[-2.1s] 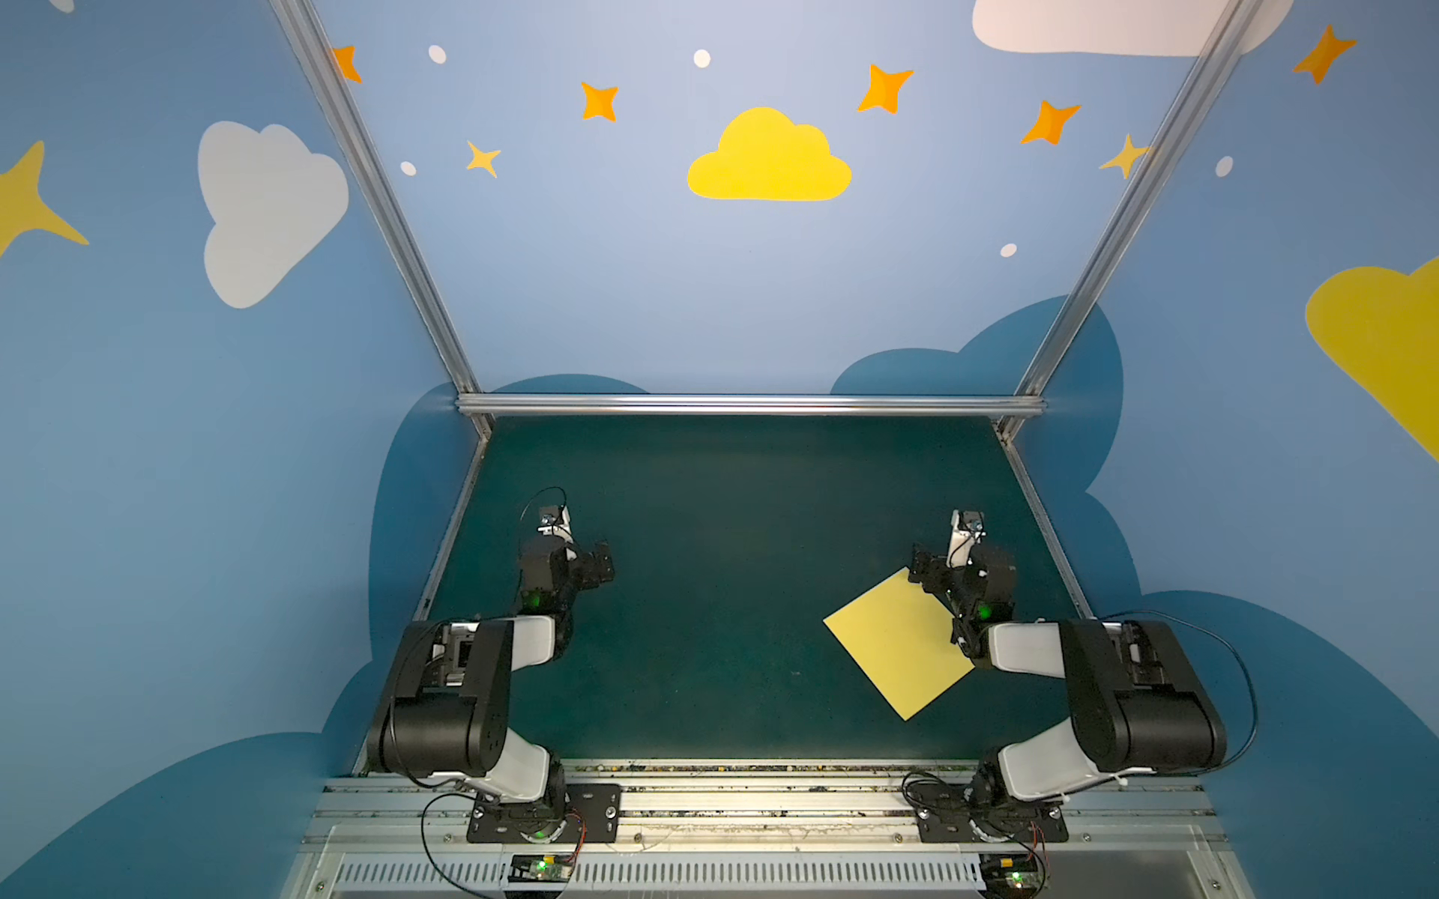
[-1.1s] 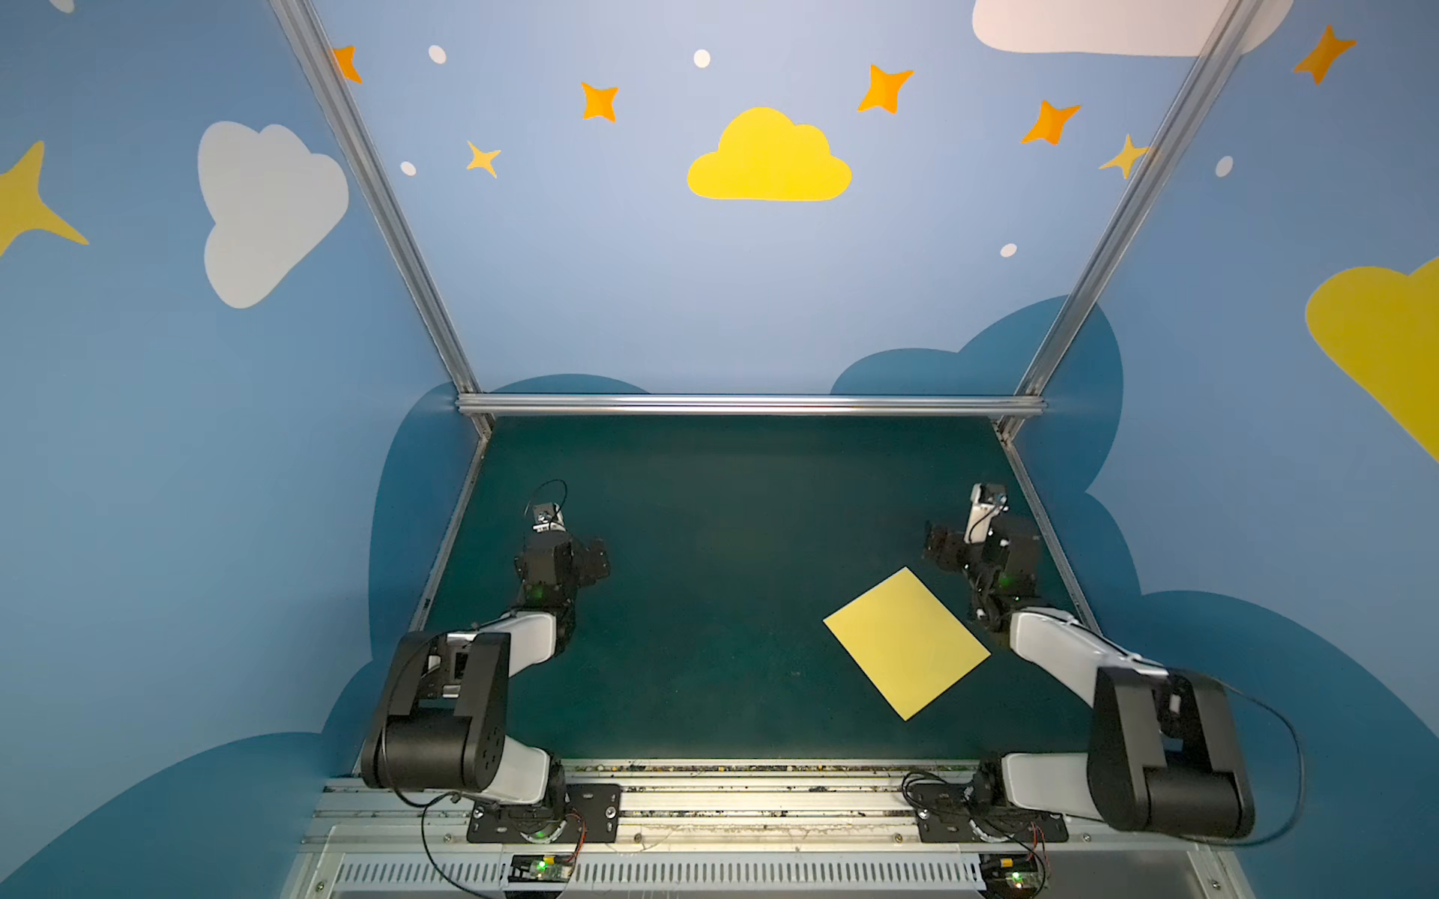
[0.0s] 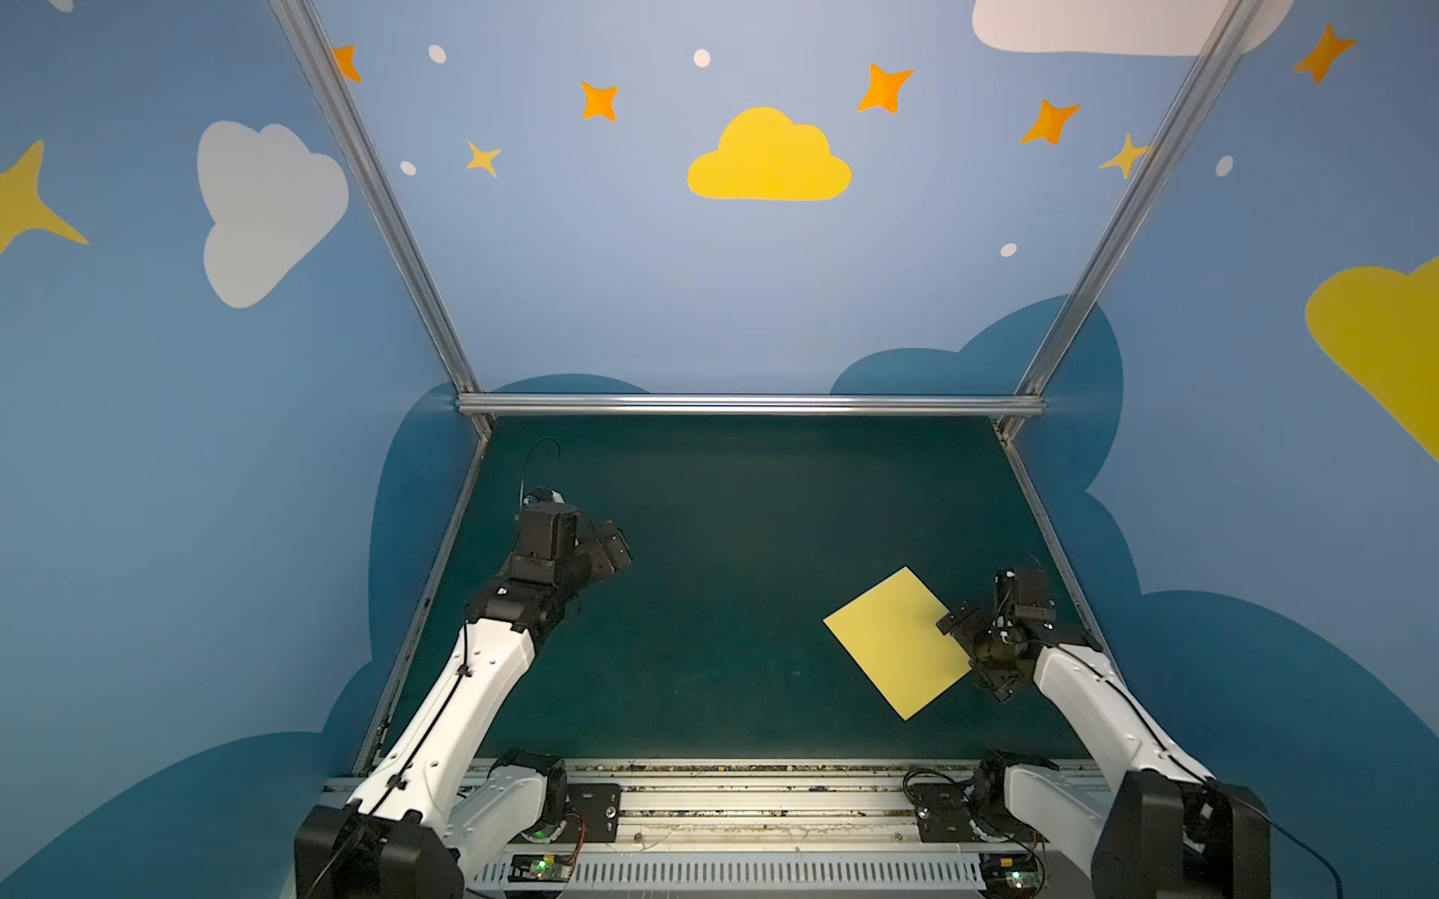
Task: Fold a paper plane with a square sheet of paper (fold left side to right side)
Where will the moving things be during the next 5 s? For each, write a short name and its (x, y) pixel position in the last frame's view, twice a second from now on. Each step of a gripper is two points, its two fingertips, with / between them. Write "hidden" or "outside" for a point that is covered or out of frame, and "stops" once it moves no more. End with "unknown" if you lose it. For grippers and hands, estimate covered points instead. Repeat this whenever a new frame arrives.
robot's left gripper: (571, 557)/(624, 537) (584, 564)/(635, 545) (583, 568)/(635, 550) (588, 574)/(641, 558) (600, 577)/(653, 565) (602, 574)/(655, 562) (609, 574)/(662, 563) (667, 582)/(715, 575) (748, 608)/(788, 603) (797, 617)/(831, 613) (811, 617)/(845, 614)
robot's right gripper: (947, 627)/(986, 672) (940, 620)/(981, 663) (918, 616)/(965, 647) (807, 582)/(850, 599) (926, 572)/(963, 607) (940, 580)/(975, 617) (872, 616)/(908, 649) (900, 605)/(941, 638) (914, 621)/(923, 630) (926, 627)/(926, 627) (923, 634)/(923, 634)

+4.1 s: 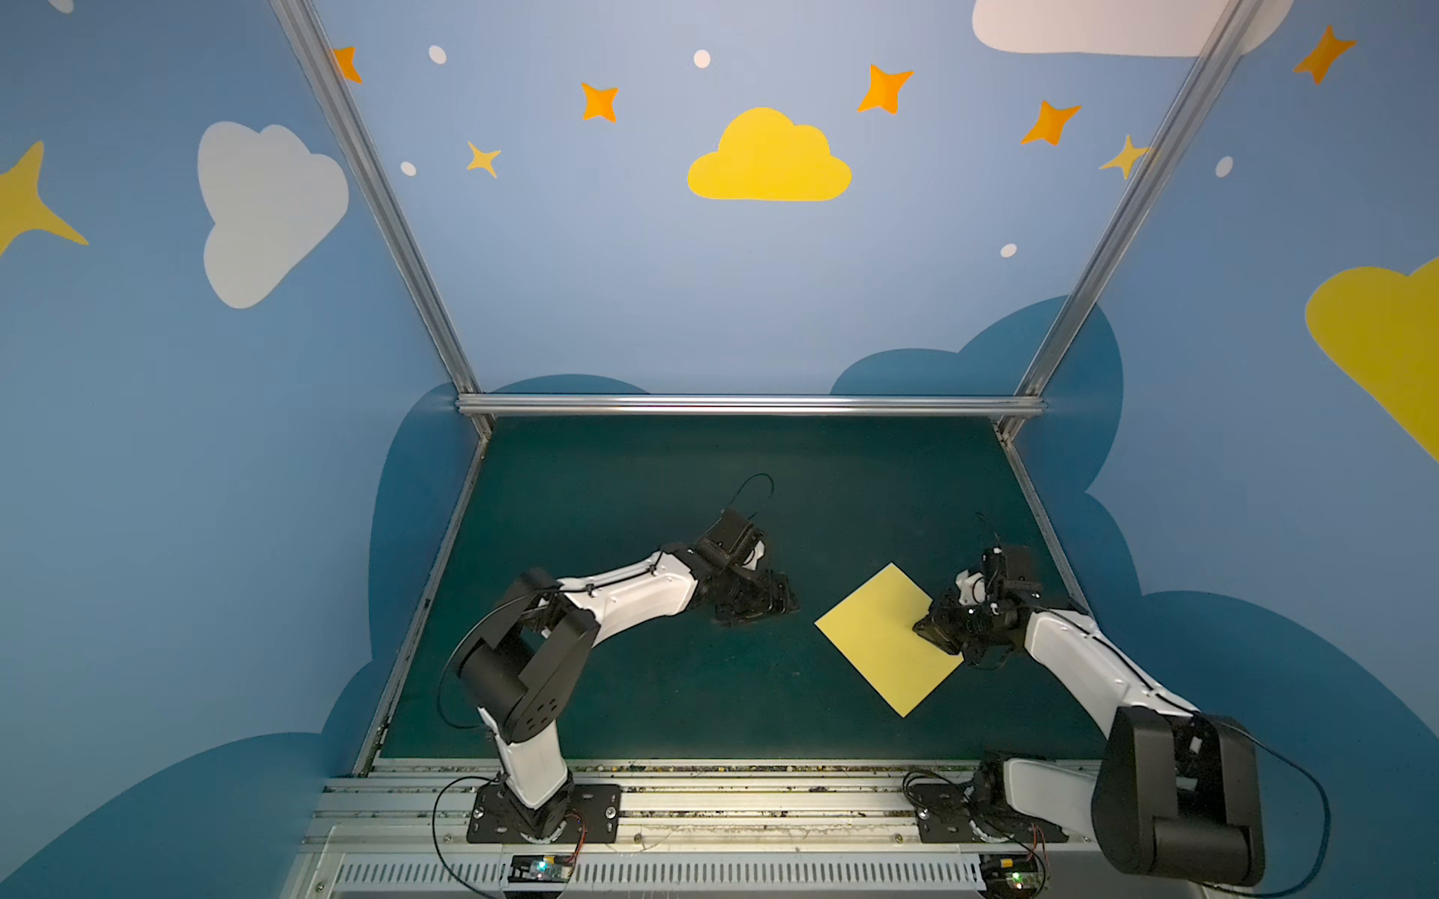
robot's left gripper: (761, 613)/(799, 608) (801, 617)/(835, 613) (816, 617)/(849, 614) (841, 619)/(874, 618) (811, 617)/(848, 619) (836, 614)/(871, 616) (851, 604)/(886, 611) (828, 583)/(863, 593) (858, 598)/(891, 609) (856, 610)/(888, 622) (834, 609)/(869, 620)
robot's right gripper: (916, 626)/(919, 629) (926, 630)/(926, 630) (923, 634)/(923, 634) (923, 634)/(923, 634) (923, 634)/(923, 634) (923, 634)/(923, 634) (923, 634)/(923, 635) (923, 634)/(923, 634) (923, 634)/(923, 634) (924, 633)/(924, 633) (960, 606)/(986, 644)

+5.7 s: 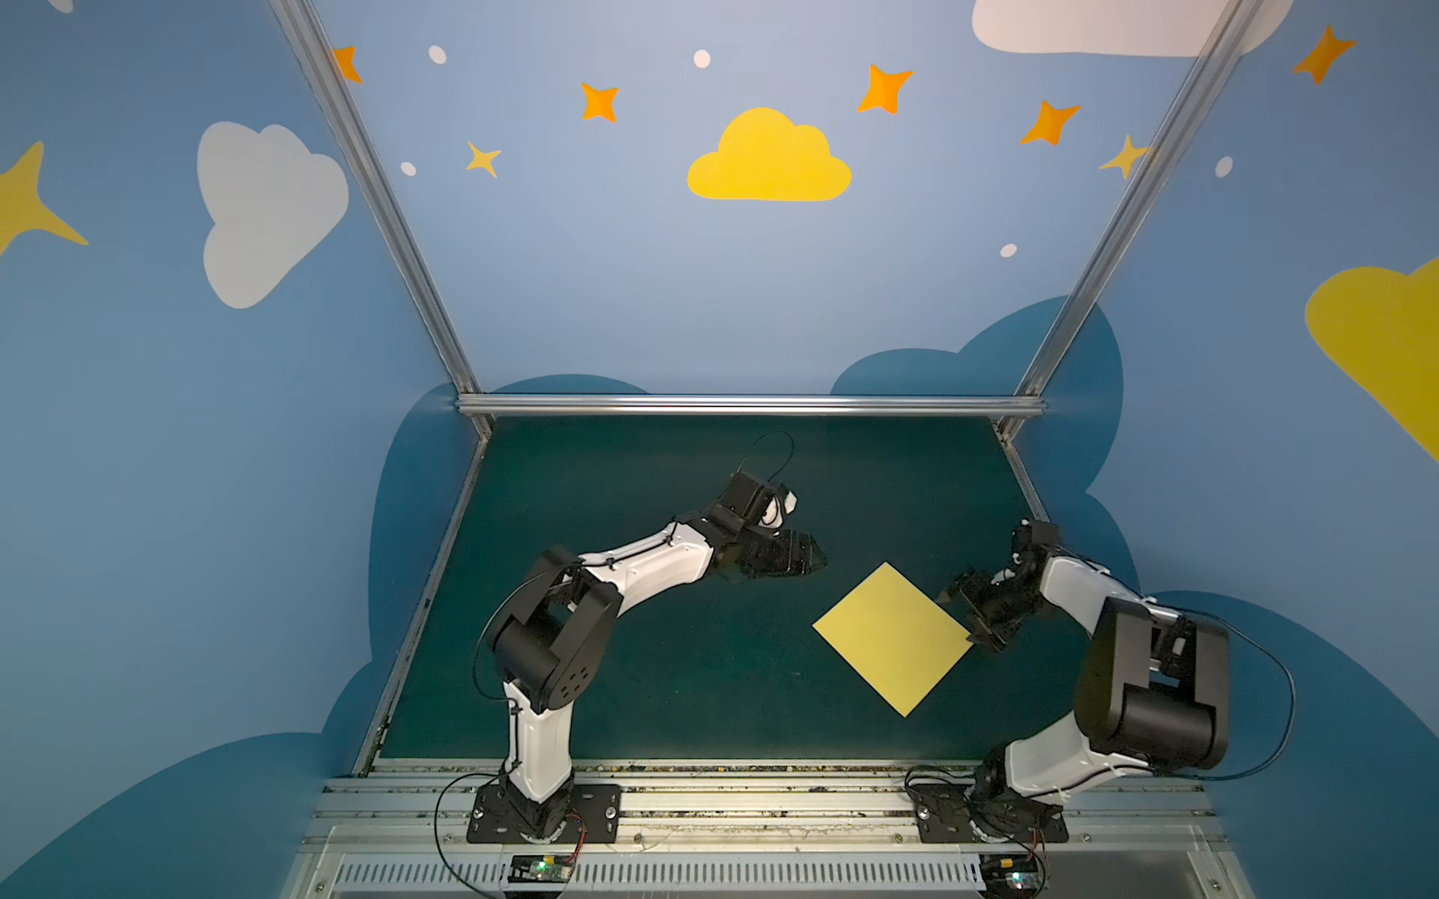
yellow paper sheet: (895, 636) (895, 636) (895, 636) (895, 636) (895, 636) (893, 634) (891, 628) (889, 617) stops
robot's left gripper: (791, 561)/(826, 563) (773, 561)/(807, 559) (792, 591)/(826, 585) (801, 595)/(836, 589) (800, 597)/(836, 591) (800, 594)/(837, 589) (801, 593)/(837, 588) (801, 593)/(837, 588) (797, 592)/(833, 585) (801, 610)/(836, 596) (797, 600)/(825, 593)
robot's right gripper: (936, 600)/(965, 635) (857, 568)/(887, 596) (890, 615)/(920, 646) (898, 698)/(916, 724) (894, 706)/(902, 720) (898, 693)/(910, 716) (902, 692)/(909, 705) (907, 687)/(907, 687) (906, 655)/(906, 655) (903, 647)/(913, 662) (914, 634)/(917, 639)

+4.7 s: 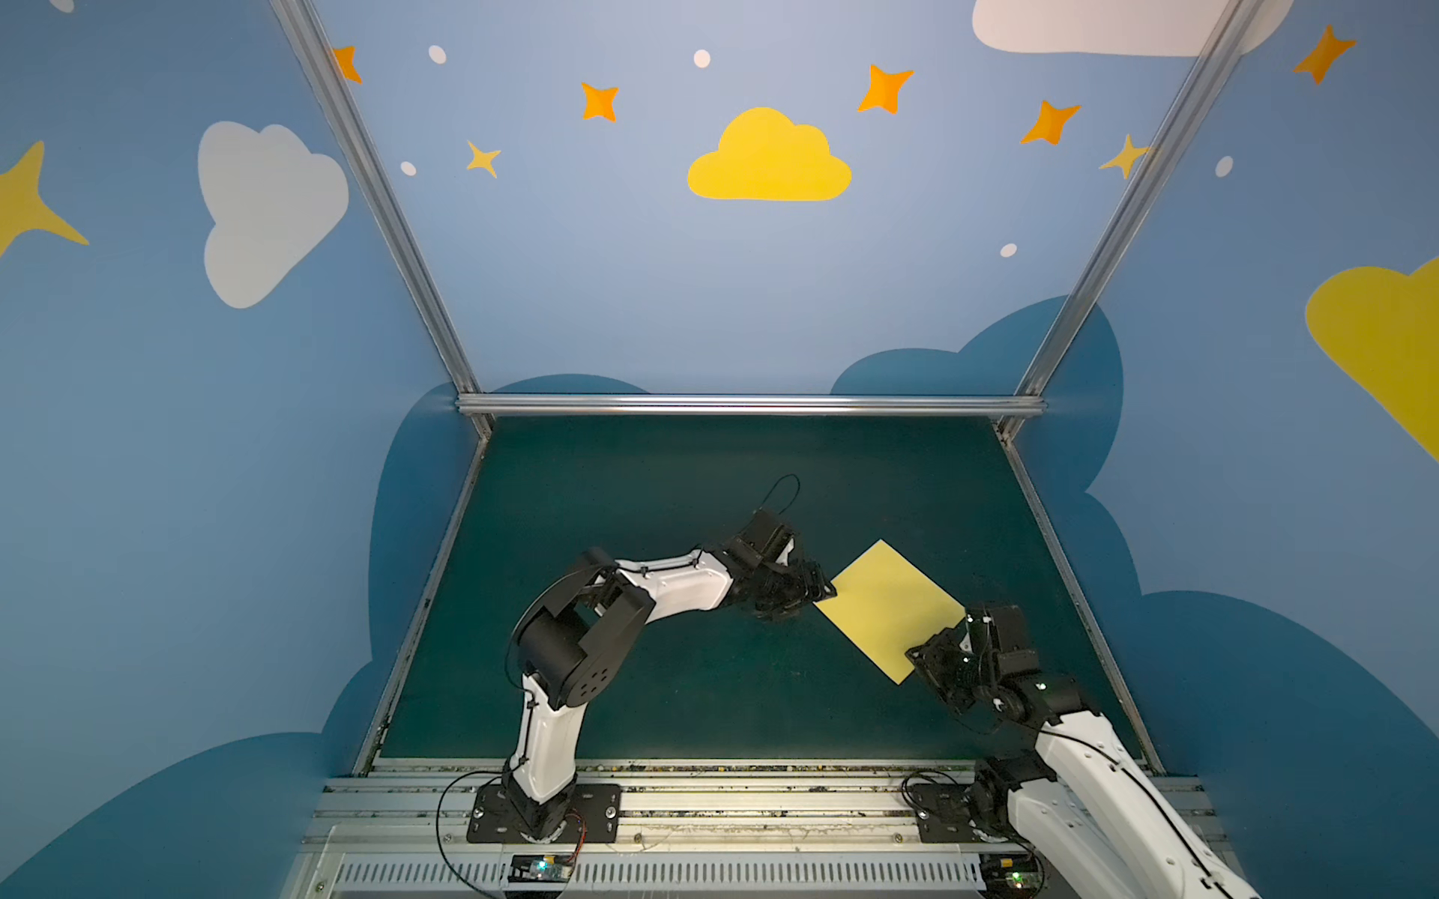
yellow paper sheet: (888, 609) (886, 609) (886, 609) (886, 609) (857, 593) (821, 572) (802, 568) (794, 575) (778, 582) (767, 587) (762, 587)
robot's left gripper: (800, 604)/(835, 593) (798, 598)/(826, 591) (811, 595)/(836, 589) (826, 594)/(850, 588) (835, 597)/(835, 597) (768, 579)/(768, 579) (761, 566)/(761, 566) (754, 571)/(754, 571) (740, 588)/(740, 588) (724, 591)/(724, 591) (721, 601)/(721, 601)
robot's right gripper: (910, 651)/(918, 663) (911, 620)/(912, 623) (906, 627)/(906, 627) (905, 627)/(905, 627) (901, 615)/(907, 624) (868, 595)/(891, 625) (836, 593)/(856, 625) (816, 573)/(830, 606) (811, 568)/(820, 591) (808, 568)/(811, 577) (802, 568)/(802, 568)

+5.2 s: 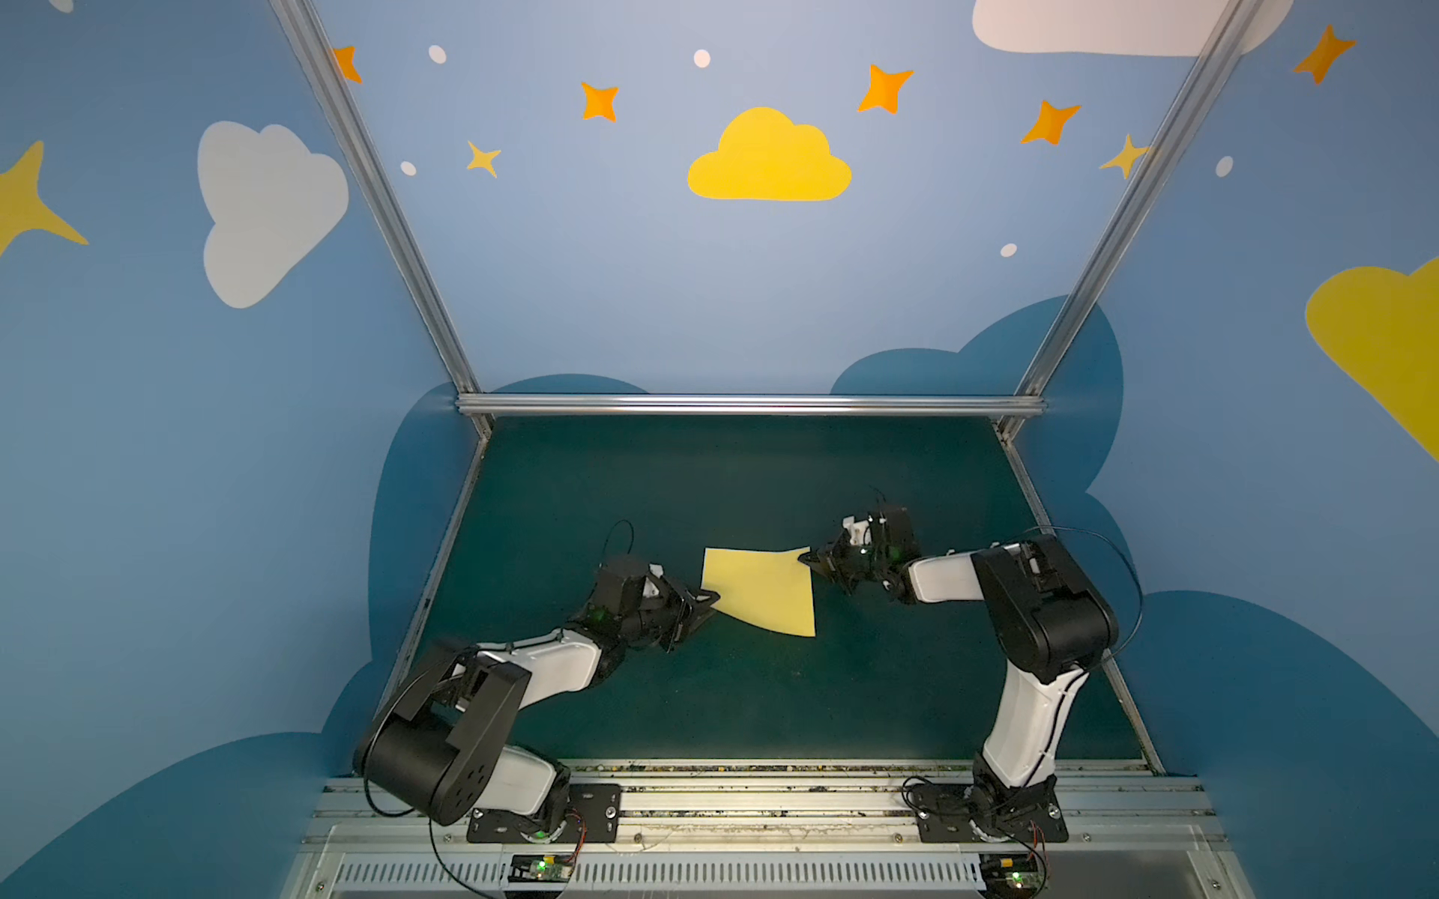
yellow paper sheet: (760, 587) (778, 560) (770, 527) (755, 480) (733, 457) (728, 466) (738, 490) (748, 513) (750, 549) (721, 623) (713, 627)
robot's left gripper: (715, 607)/(719, 596) (685, 594)/(705, 571) (679, 565)/(703, 545) (678, 517)/(703, 508) (671, 455)/(690, 457) (682, 438)/(692, 439) (709, 450)/(710, 450) (707, 465)/(707, 465) (696, 531)/(696, 531) (675, 593)/(675, 593) (667, 597)/(667, 597)
robot's right gripper: (799, 555)/(799, 555) (796, 507)/(796, 507) (788, 479)/(788, 479) (759, 435)/(759, 435) (744, 403)/(744, 403) (740, 401)/(740, 401) (757, 402)/(757, 402) (786, 416)/(786, 416) (824, 492)/(839, 512) (782, 563)/(802, 576) (756, 587)/(760, 589)

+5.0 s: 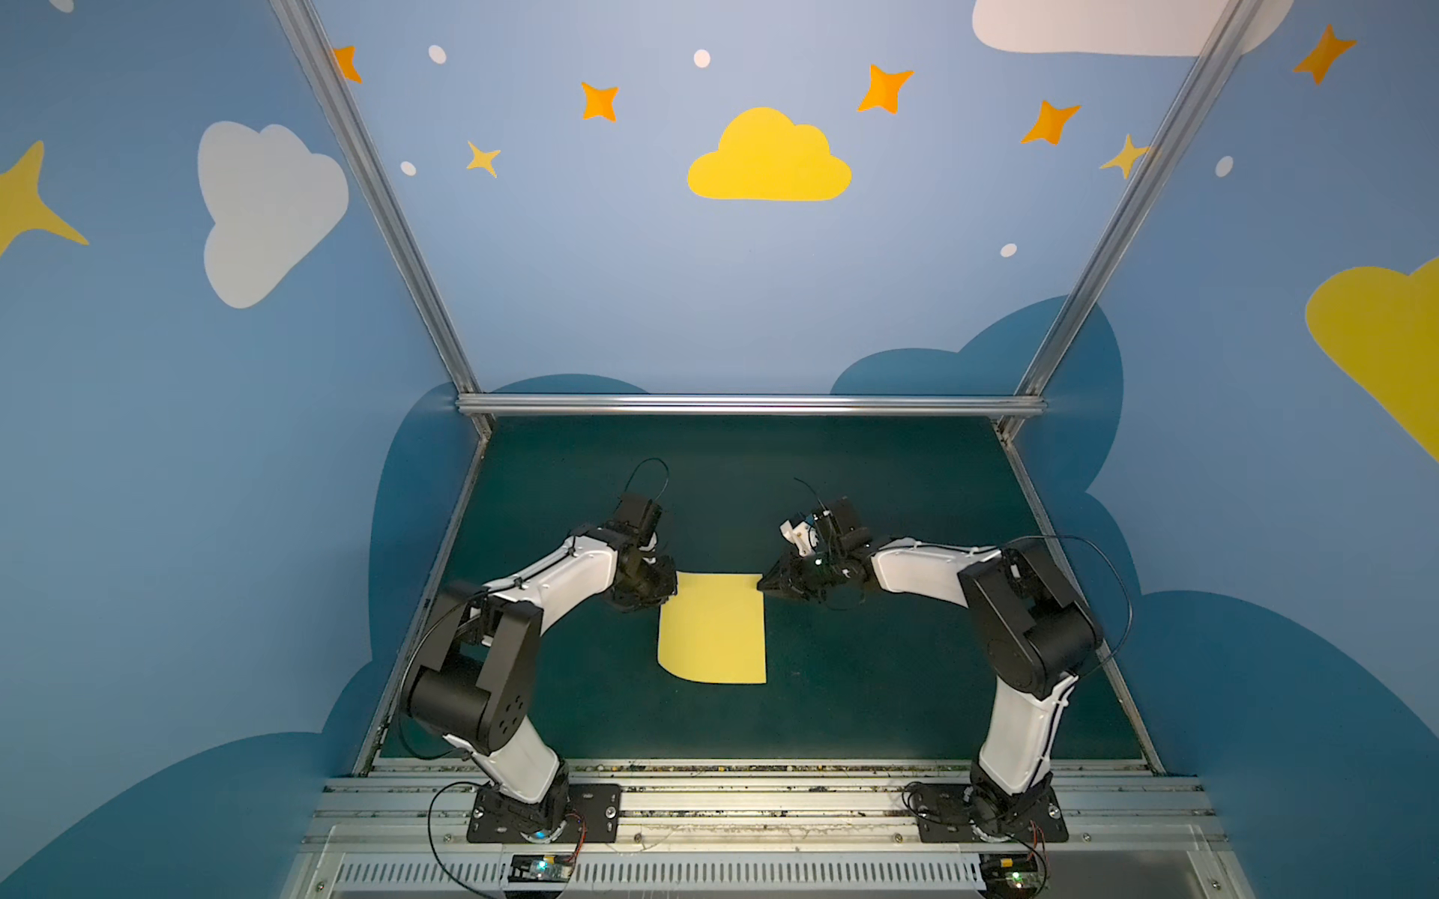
robot's left gripper: (667, 596)/(667, 596) (685, 585)/(686, 585) (741, 595)/(743, 595) (754, 606)/(756, 606) (755, 606)/(758, 606) (753, 604)/(767, 604) (736, 579)/(766, 578) (703, 597)/(735, 591) (708, 615)/(733, 610) stops
robot's right gripper: (757, 586)/(761, 588) (754, 599)/(754, 599) (753, 598)/(753, 598) (777, 562)/(777, 562) (750, 565)/(750, 565) (752, 576)/(752, 576) (752, 576)/(752, 576) (752, 577)/(752, 577) (752, 575)/(752, 575) (773, 579)/(779, 583) (773, 602)/(774, 603)

